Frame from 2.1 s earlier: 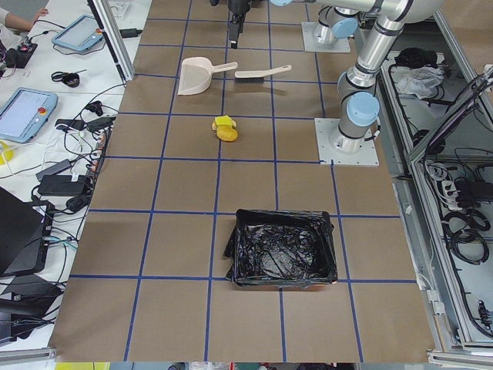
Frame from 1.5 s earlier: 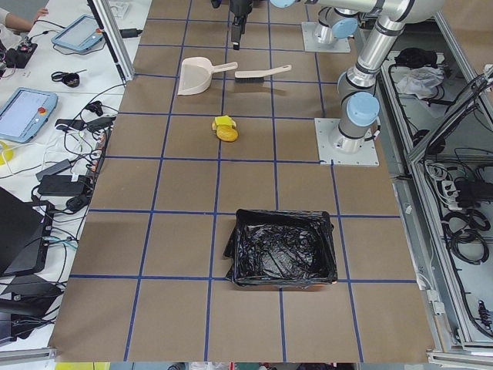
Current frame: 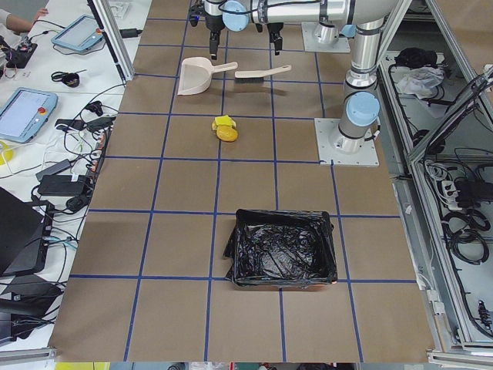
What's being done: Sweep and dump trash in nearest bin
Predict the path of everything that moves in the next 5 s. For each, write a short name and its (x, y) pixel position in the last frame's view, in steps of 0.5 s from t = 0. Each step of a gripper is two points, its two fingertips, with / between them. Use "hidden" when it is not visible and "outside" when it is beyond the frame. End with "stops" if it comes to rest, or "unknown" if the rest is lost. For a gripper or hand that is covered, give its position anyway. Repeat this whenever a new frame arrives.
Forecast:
beige dustpan: (199, 75) (199, 75) (199, 75) (199, 74) (199, 72) (199, 70) (194, 69) (185, 69) (179, 72) (188, 101) (203, 139)
beige hand brush with black bristles: (258, 75) (258, 75) (258, 75) (259, 73) (260, 69) (262, 66) (262, 61) (262, 55) (260, 51) (258, 51) (255, 50)
robot's left gripper: (215, 60)/(218, 46) (215, 61)/(217, 47) (218, 68)/(222, 55) (222, 74)/(227, 62) (227, 74)/(230, 63) (229, 73)/(231, 65) (227, 68)/(229, 63) (217, 63)/(219, 59) (205, 76)/(209, 72) (204, 108)/(211, 104) (210, 154)/(219, 151)
robot's right gripper: (274, 53)/(270, 42) (283, 74)/(278, 63) (284, 78)/(280, 68) (284, 77)/(281, 69) (283, 75)/(282, 72) (286, 69)/(285, 65) (289, 61)/(288, 57) (287, 60)/(288, 56) (282, 58)/(283, 55) stops

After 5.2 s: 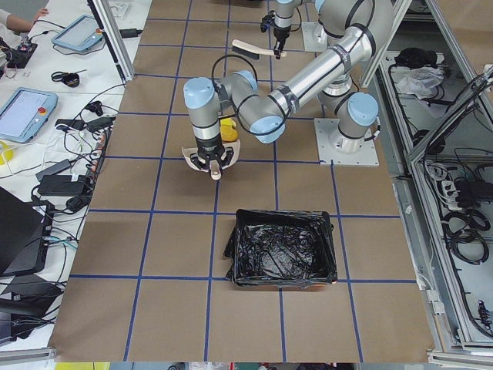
beige dustpan: (211, 157) (222, 164) (226, 164) (228, 163) (225, 161) stops
beige hand brush with black bristles: (253, 50) (246, 62) (245, 81) (243, 101) (243, 107) (245, 111) (247, 114) (247, 116) (244, 120) (242, 129) (240, 139)
orange-yellow potato-shaped item: (227, 134) (228, 135) (228, 136) (228, 136) (228, 136) (228, 136) (228, 136) (228, 136) (229, 139) (232, 147) (234, 155)
robot's left gripper: (211, 172)/(221, 169) (214, 186)/(223, 185) (219, 187)/(227, 188) (221, 187)/(229, 187) stops
robot's right gripper: (277, 59)/(279, 56) (270, 71)/(272, 67) (267, 92)/(269, 88) (265, 114)/(267, 110) (264, 124)/(266, 121) (267, 128)/(270, 124) (271, 129)/(275, 125) (272, 131)/(274, 127) (267, 132)/(269, 128) (267, 137)/(267, 133) (268, 139)/(265, 135)

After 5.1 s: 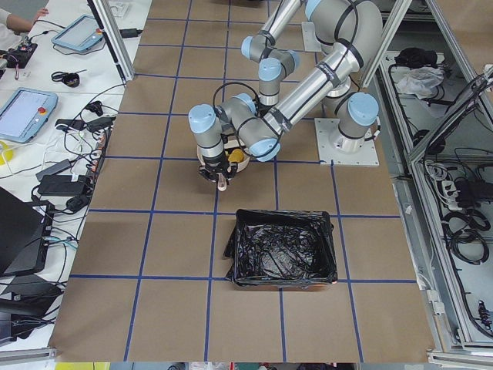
beige dustpan: (223, 160) (222, 158) (221, 157) (216, 150) (212, 157) (231, 188) (254, 221) (274, 249) (284, 254) (294, 259) (302, 263)
beige hand brush with black bristles: (240, 141) (238, 122) (236, 102) (242, 84) (248, 72) (255, 73) (260, 74) stops
yellow and green sponge: hidden hidden hidden hidden (208, 157) (231, 184) (256, 215) (276, 240) (279, 243) (282, 247) (284, 250)
orange-yellow potato-shaped item: (235, 156) (235, 156) (234, 154) (231, 146) (232, 152) (253, 186) (271, 216) hidden hidden hidden (279, 229)
pale yellow croissant-shaped item: hidden hidden hidden hidden (202, 162) (223, 192) (246, 225) (267, 250) (272, 254) (277, 259) (281, 263)
robot's left gripper: (219, 184)/(228, 183) (219, 185)/(228, 184) (217, 181)/(225, 180) (215, 177)/(224, 175) (221, 192)/(231, 189) (256, 230)/(266, 226) (288, 263)/(298, 258) (305, 285)/(316, 280) (318, 295)/(330, 289) (326, 299)/(337, 292) (323, 292)/(336, 285)
robot's right gripper: (267, 139)/(265, 135) (266, 129)/(264, 125) (264, 102)/(264, 99) (269, 83)/(270, 79) (274, 76)/(274, 72) (281, 76)/(281, 72) (285, 77)/(285, 73) stops

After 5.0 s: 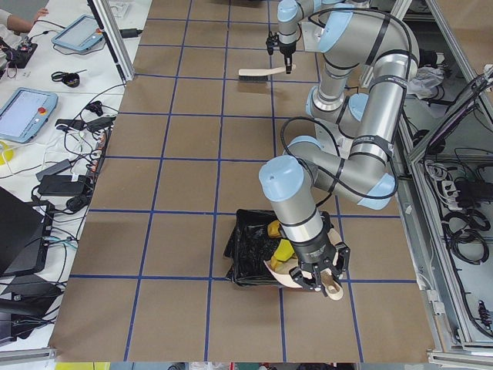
beige dustpan: (303, 264) (285, 248) (265, 232) (228, 205) (199, 172) (171, 140) (175, 114) (179, 89) (181, 81) (185, 75) (189, 69)
yellow and green sponge: (284, 250) hidden hidden (250, 230) stops
pale yellow croissant-shaped item: (281, 263) hidden hidden (258, 240) stops
robot's left gripper: (324, 293)/(337, 286) (307, 277)/(320, 271) (274, 256)/(287, 252) (229, 215)/(242, 212) (202, 180)/(213, 176) (198, 144)/(205, 140) (204, 106)/(209, 101) (210, 85)/(213, 80) (212, 80)/(215, 75) (216, 72)/(218, 67) (218, 67)/(220, 62)
robot's right gripper: (287, 74)/(286, 71) (287, 76)/(287, 72) (287, 75)/(287, 72) (288, 75)/(288, 72) (288, 76)/(287, 71) (287, 77)/(287, 68) (287, 77)/(286, 68) (280, 72)/(279, 62) (269, 51)/(269, 41) (260, 25)/(258, 16) (251, 0)/outside

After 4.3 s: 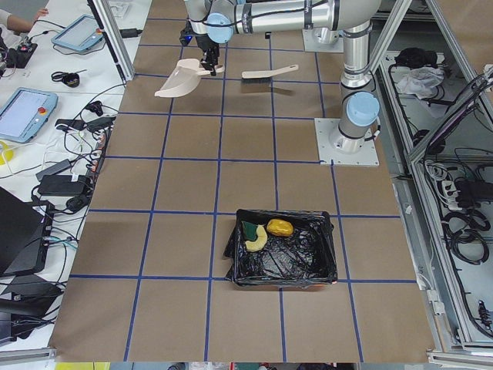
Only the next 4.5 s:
beige dustpan: (183, 79) (187, 71) (191, 69) (194, 69) (197, 69) stops
robot's left gripper: (215, 75)/(217, 70) (217, 68)/(219, 64) (219, 67)/(221, 62) (221, 68)/(223, 63) (226, 67)/(227, 62) (229, 67)/(230, 56) (221, 60)/(223, 46) (210, 56)/(214, 41) (220, 60)/(224, 45) (231, 62)/(235, 47)
robot's right gripper: (265, 37)/(263, 28) (255, 10)/(253, 1) outside outside stops

